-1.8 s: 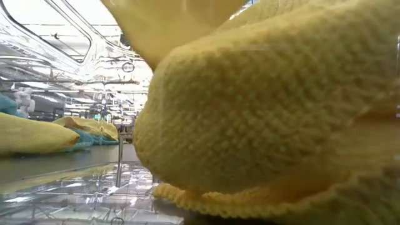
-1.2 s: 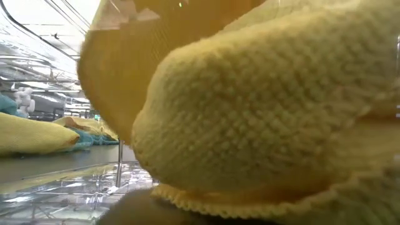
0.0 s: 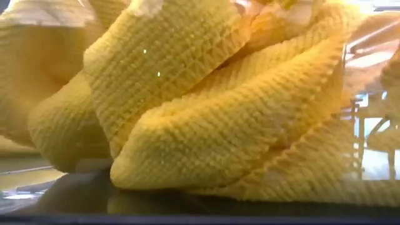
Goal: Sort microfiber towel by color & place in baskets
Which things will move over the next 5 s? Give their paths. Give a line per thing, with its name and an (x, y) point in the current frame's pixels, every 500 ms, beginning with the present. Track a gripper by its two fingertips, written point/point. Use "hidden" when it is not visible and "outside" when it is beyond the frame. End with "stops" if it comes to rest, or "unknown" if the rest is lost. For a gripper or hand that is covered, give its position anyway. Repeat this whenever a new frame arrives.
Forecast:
yellow microfiber towel: (150, 69) (144, 72) stops
robot's left gripper: (202, 82)/(200, 80) (205, 54)/(171, 28) outside (144, 50)/(140, 51) (106, 87)/(111, 91) (88, 104)/(95, 108) (83, 119)/(90, 123) (83, 122)/(88, 125) (84, 123)/(84, 123) (111, 77)/(111, 77) outside
robot's right gripper: (288, 6)/(275, 16) (288, 5)/(275, 16) (286, 6)/(273, 16) (292, 35)/(276, 41) (292, 44)/(277, 48) (297, 57)/(280, 59) (296, 57)/(279, 60) (296, 57)/(279, 60) (296, 57)/(279, 60) (296, 57)/(279, 60) (292, 55)/(275, 58)

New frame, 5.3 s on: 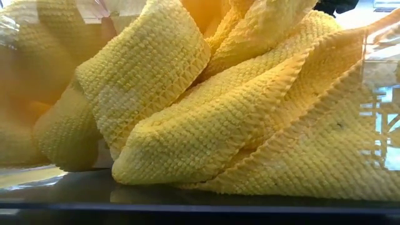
clear plastic basket: (225, 91) (225, 91) (225, 91) (225, 91) (225, 91) (219, 91) (214, 91) (209, 89) stops
yellow towel with dark spots: (284, 125) (284, 125) (284, 125) (284, 125) (284, 126) (281, 131) (278, 134) (262, 133) stops
yellow microfiber towel: (143, 74) (143, 74) (143, 74) (145, 74) (151, 75) (159, 76) (172, 78) (181, 78) stops
robot's left gripper: outside outside outside outside outside (291, 93)/(291, 93) (290, 118)/(290, 117) (291, 43)/(283, 19) outside (86, 59)/(61, 44) (11, 75)/outside

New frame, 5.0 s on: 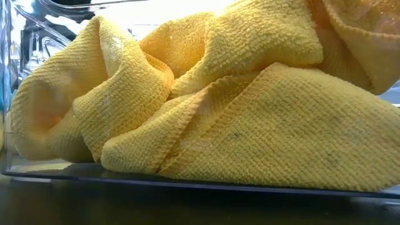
blue microfiber towel: (5, 106) (5, 106) (5, 106) (46, 76) (97, 38) (164, 31) (199, 25) hidden hidden hidden hidden
robot's left gripper: (11, 75)/outside outside outside outside outside outside outside (213, 39)/(213, 39) (207, 104)/(207, 104) (200, 133)/(200, 133) (198, 120)/(198, 121)
robot's right gripper: (284, 52)/(269, 55) (284, 52)/(268, 54) (283, 51)/(267, 54) (284, 52)/(269, 55) (291, 55)/(275, 58) (292, 55)/(277, 59) (316, 88)/(297, 87) (338, 104)/(311, 102) (346, 79)/(316, 81) (341, 72)/(313, 76) (341, 72)/(313, 76)

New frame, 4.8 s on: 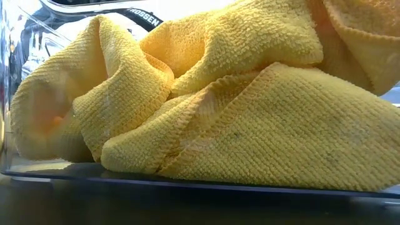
robot's left gripper: (199, 129)/(199, 130) (201, 89)/(201, 88) (176, 29)/(175, 23) outside outside outside outside outside (180, 11)/outside outside outside
robot's right gripper: (341, 72)/(313, 76) (336, 73)/(310, 76) (324, 72)/(302, 73) (294, 81)/(283, 74) (298, 102)/(291, 94) (307, 120)/(303, 115) (305, 136)/(306, 132) (307, 136)/(307, 136) (298, 113)/(298, 113) (280, 38)/(280, 38) outside

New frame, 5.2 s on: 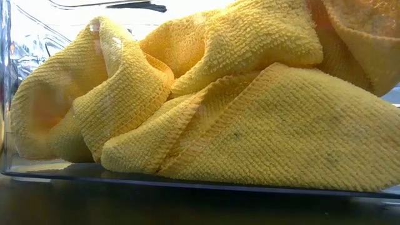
clear plastic basket: (209, 89) (209, 89) (209, 89) (209, 89) (209, 89) (209, 91) (208, 92) (208, 93) (208, 95) (211, 99) (213, 103)
yellow towel with dark spots: (262, 133) (262, 133) (262, 133) (262, 133) (262, 134) (262, 136) (260, 137) (257, 137) (245, 138) (231, 139) (227, 141)
yellow microfiber towel: (181, 78) (181, 78) (181, 78) (182, 79) (183, 82) (184, 86) (184, 89) (184, 92) (184, 98) (185, 108) (187, 116)
yellow microfiber towel: hidden (269, 3) (272, 5) (294, 9) (290, 20) (286, 29) (284, 33) (283, 36) (280, 44) (277, 59) (271, 72)
robot's left gripper: (166, 7)/(165, 3) (167, 10)/(166, 6) (167, 10)/(166, 6) (166, 11)/(165, 7) (166, 12)/(164, 8) (166, 11)/(165, 7) outside outside outside (219, 98)/(213, 96) (211, 112)/(206, 111)
robot's right gripper: outside outside outside outside outside (259, 78)/(259, 78) (258, 89)/(252, 93) (266, 84)/(242, 95) (252, 90)/(233, 99) (251, 81)/(233, 92) (273, 2)/(253, 20)

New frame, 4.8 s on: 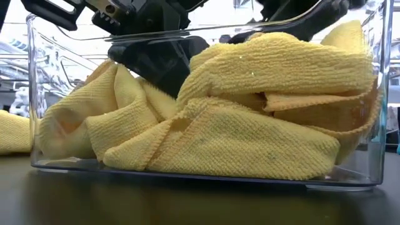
yellow towel with dark spots: (229, 141) (224, 141) (222, 141) stops
yellow microfiber towel: (275, 69) (264, 76) (250, 68) (237, 59) stops
robot's left gripper: (214, 107)/(210, 106) (214, 110)/(196, 105) outside (148, 24)/(140, 20) (126, 71)/(127, 76) (104, 106)/(111, 111) (94, 112)/(105, 116) (92, 136)/(104, 140) (95, 146)/(102, 148) (114, 134)/(114, 134) (135, 77)/(135, 77)
robot's right gripper: (261, 43)/(243, 58) outside outside outside outside outside outside outside outside outside (254, 6)/(245, 13)

